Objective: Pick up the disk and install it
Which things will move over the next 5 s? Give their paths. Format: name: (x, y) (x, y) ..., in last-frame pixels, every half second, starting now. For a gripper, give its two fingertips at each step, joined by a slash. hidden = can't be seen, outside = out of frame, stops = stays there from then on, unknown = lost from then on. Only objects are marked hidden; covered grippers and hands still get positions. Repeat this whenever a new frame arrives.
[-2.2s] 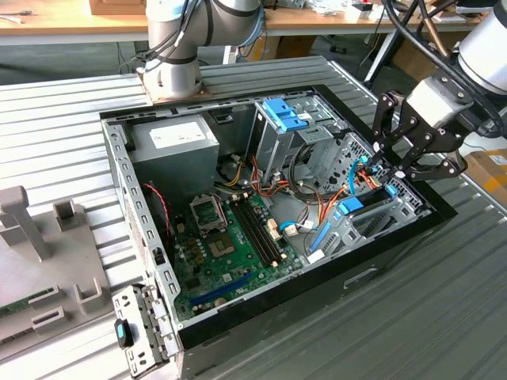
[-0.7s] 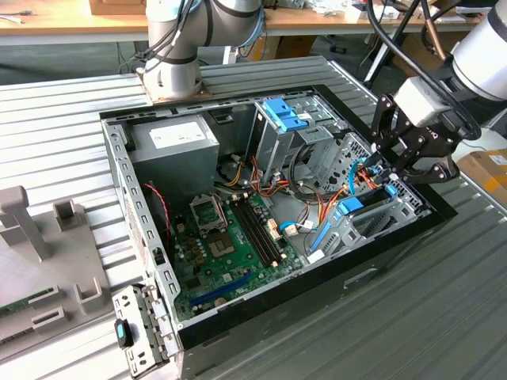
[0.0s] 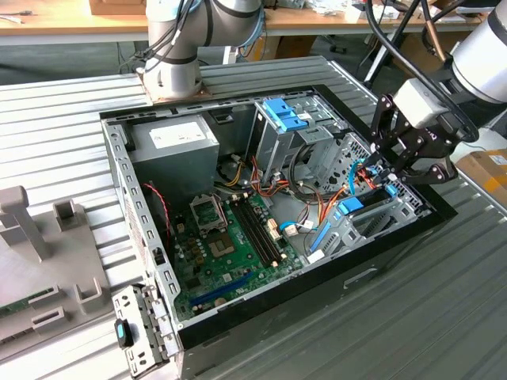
gripper: (371, 165)/(381, 180) (375, 170)/(377, 174) (375, 170)/(377, 174) (375, 171)/(377, 174) (383, 183)/(385, 186) (381, 185)/(384, 188) (379, 186)/(382, 189) stops

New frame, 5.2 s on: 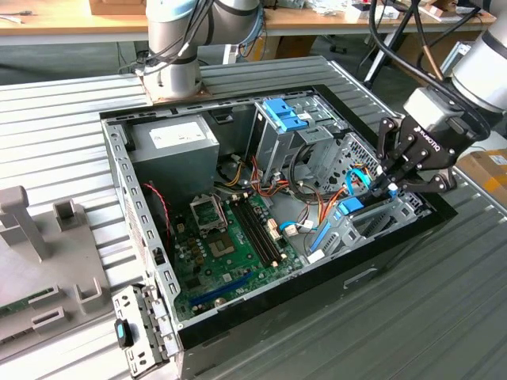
gripper: (377, 188)/(379, 191) (378, 185)/(380, 188) (377, 187)/(379, 190) (376, 188)/(378, 191) (376, 188)/(378, 191) (375, 187)/(379, 192) (374, 183)/(382, 193) (375, 181)/(383, 191) (373, 179)/(382, 189) (368, 179)/(376, 190) (366, 177)/(374, 188)

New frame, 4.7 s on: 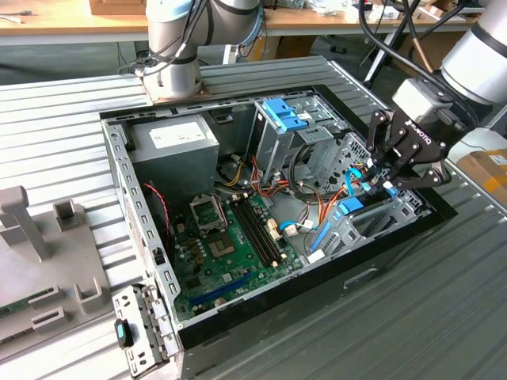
gripper: (368, 179)/(376, 189) (366, 177)/(374, 188) (365, 178)/(373, 188) (364, 177)/(371, 187) (363, 177)/(370, 187) (362, 176)/(369, 186) (361, 176)/(369, 187) (361, 177)/(369, 187) (364, 173)/(371, 183) stops

